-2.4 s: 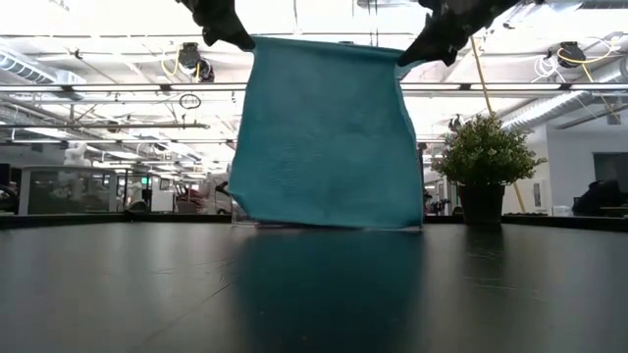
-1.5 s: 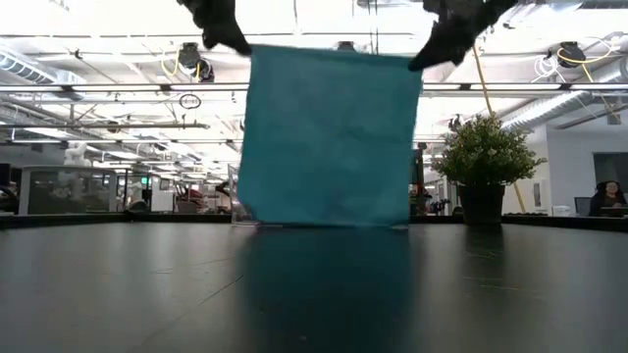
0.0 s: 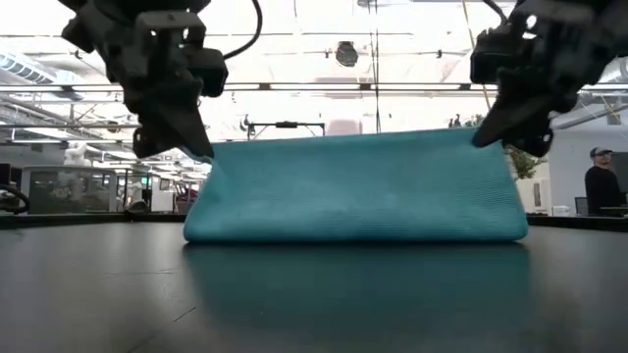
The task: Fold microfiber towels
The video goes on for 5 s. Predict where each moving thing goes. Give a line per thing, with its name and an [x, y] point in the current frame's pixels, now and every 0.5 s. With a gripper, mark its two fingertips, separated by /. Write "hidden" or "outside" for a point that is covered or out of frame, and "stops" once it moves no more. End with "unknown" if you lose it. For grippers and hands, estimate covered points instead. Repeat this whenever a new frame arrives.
teal microfiber towel: [355, 188] [347, 195] [339, 202] [331, 209] [307, 223] [287, 217] [286, 218] [290, 223] [294, 227] [311, 230] [328, 233]
robot's left gripper: [205, 162]/[206, 161] [217, 174]/[217, 173] [214, 182]/[214, 182] [217, 185]/[218, 185] [220, 210]/[221, 209] [224, 175]/[225, 175] [224, 174]/[225, 174] [224, 175]/[227, 173] [219, 192]/[219, 191] [222, 202]/[223, 201] [222, 197]/[223, 196]
robot's right gripper: [480, 148]/[480, 148] [436, 186]/[436, 186] [433, 202]/[433, 202] [431, 202]/[431, 203] [422, 193]/[424, 196] [407, 163]/[409, 167] [410, 159]/[411, 164] [411, 158]/[412, 162] [396, 164]/[397, 168] [352, 225]/[352, 226] [462, 255]/[462, 255]

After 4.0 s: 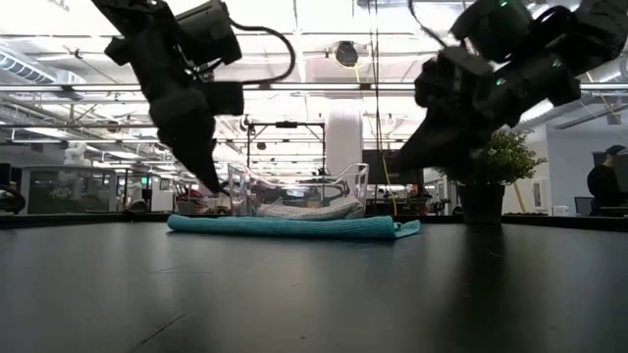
teal microfiber towel: [294, 227] [311, 230] [328, 233] [339, 234] [339, 234] [339, 234] [339, 234] [339, 234] [341, 231] stops
robot's left gripper: [219, 192]/[219, 191] [222, 202]/[223, 201] [222, 197]/[223, 196] [189, 207]/[186, 204] [203, 207]/[200, 203] [209, 206]/[203, 202] [201, 230]/[193, 224] [209, 225]/[204, 221] [238, 214]/[237, 214] [271, 180]/[271, 180] [268, 197]/[268, 197]
robot's right gripper: [396, 164]/[397, 168] [352, 225]/[352, 226] [462, 255]/[462, 255] [434, 171]/[433, 172] [430, 167]/[428, 173] [430, 166]/[428, 173] [426, 167]/[425, 174] [427, 169]/[426, 175] [427, 169]/[427, 175] [428, 169]/[427, 176] [464, 204]/[464, 208]

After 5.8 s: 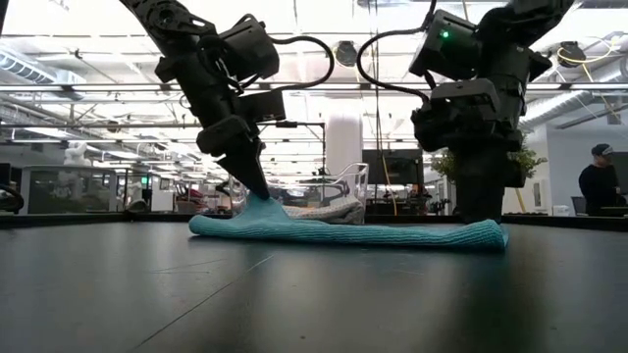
teal microfiber towel: [344, 229] [344, 229] [344, 229] [349, 233] [350, 233] [385, 226] [424, 232] stops
robot's left gripper: [268, 197]/[267, 197] [267, 197]/[267, 197] [267, 197]/[266, 198] [267, 197]/[266, 198] [267, 197]/[266, 198] [267, 198]/[266, 198] [267, 197]/[266, 198] [267, 197]/[267, 197] [308, 177]/[308, 177] [303, 225]/[303, 225] [296, 233]/[295, 233]
robot's right gripper: [464, 210]/[467, 214] [481, 225]/[491, 236] [459, 220]/[470, 232] [468, 220]/[474, 227] [471, 223]/[471, 223] [488, 182]/[488, 182] [547, 201]/[547, 201] [556, 202]/[561, 210] [529, 194]/[535, 201] [504, 187]/[504, 187] [521, 241]/[521, 241]

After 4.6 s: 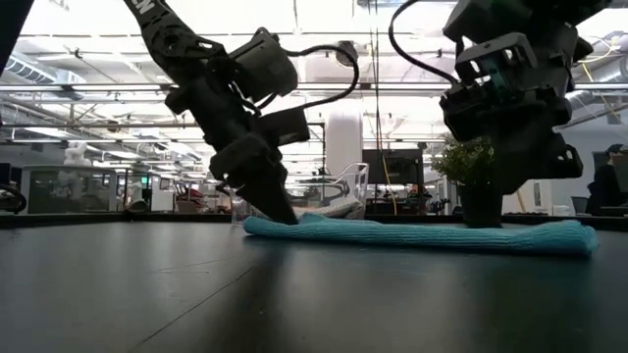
teal microfiber towel: [424, 235] [424, 236] [416, 234] [373, 232] [350, 230] [350, 230] [351, 230] [354, 230] [370, 230] [390, 223] [381, 201]
robot's left gripper: [297, 230]/[297, 230] [296, 233]/[295, 233] [275, 246]/[275, 246] [250, 251]/[251, 250] [279, 178]/[280, 178] [270, 218]/[271, 218] [271, 219]/[272, 219] [266, 223]/[267, 223] [265, 224]/[265, 225] [266, 232]/[266, 232] [287, 236]/[288, 236]
robot's right gripper: [507, 191]/[507, 191] [526, 243]/[526, 243] [514, 250]/[514, 250] [460, 233]/[460, 233] [451, 173]/[451, 175] [466, 211]/[476, 222] [448, 227]/[462, 241] [458, 235]/[459, 236] [466, 228]/[466, 228] [462, 195]/[462, 195] [418, 148]/[418, 148]

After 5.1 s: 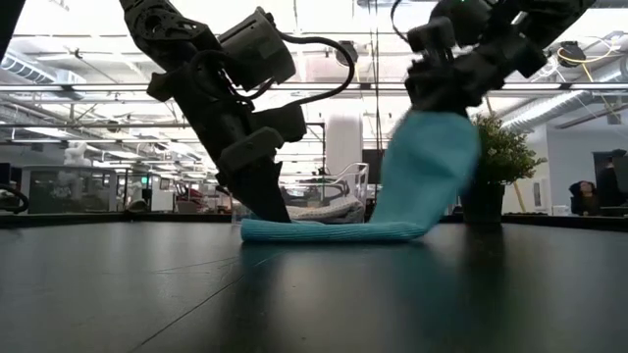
teal microfiber towel: [379, 196] [365, 199] [351, 201] [337, 204] [334, 211] [327, 216] [318, 217] stops
robot's left gripper: [288, 235]/[288, 236] [296, 231]/[297, 231] [294, 232]/[295, 232] [292, 232]/[292, 232] [291, 233]/[292, 233] [287, 232]/[288, 232] [277, 206]/[278, 206] [265, 179]/[266, 178] [281, 163]/[279, 164] [288, 167]/[284, 169] [308, 171]/[297, 179]
robot's right gripper: [399, 129]/[399, 129] [355, 142]/[355, 142] [307, 157]/[308, 161] [309, 128]/[316, 151] [322, 131]/[330, 151] [343, 160]/[353, 179] [366, 200]/[377, 213] [359, 190]/[369, 205] stops

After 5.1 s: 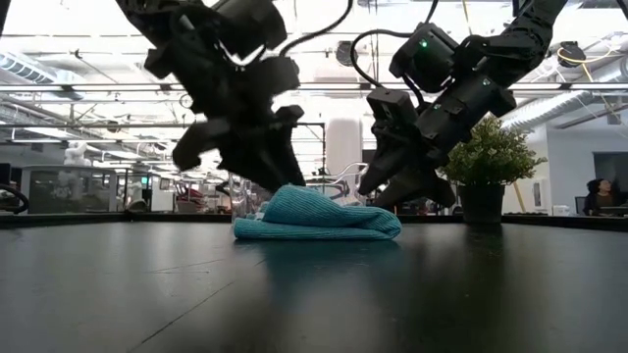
teal microfiber towel: [317, 218] [317, 218] [317, 218] [316, 221] [314, 220] [296, 221] [273, 222] [256, 223] [253, 223] [259, 219] [296, 220]
robot's left gripper: [304, 187]/[292, 196] [312, 188]/[300, 198] [313, 206]/[302, 215] [294, 215]/[280, 226] [274, 182]/[264, 189] [310, 176]/[313, 174] [261, 229]/[263, 227] [211, 198]/[212, 195] [192, 220]/[197, 223] [173, 224]/[177, 228] [179, 224]/[182, 228]
robot's right gripper: [362, 194]/[373, 208] [363, 195]/[374, 209] [363, 195]/[374, 209] [366, 199]/[377, 213] [367, 199]/[377, 213] [351, 186]/[361, 199] [351, 186]/[361, 198] [350, 184]/[359, 197] [331, 161]/[336, 172] [302, 219]/[303, 219] [355, 237]/[355, 237]

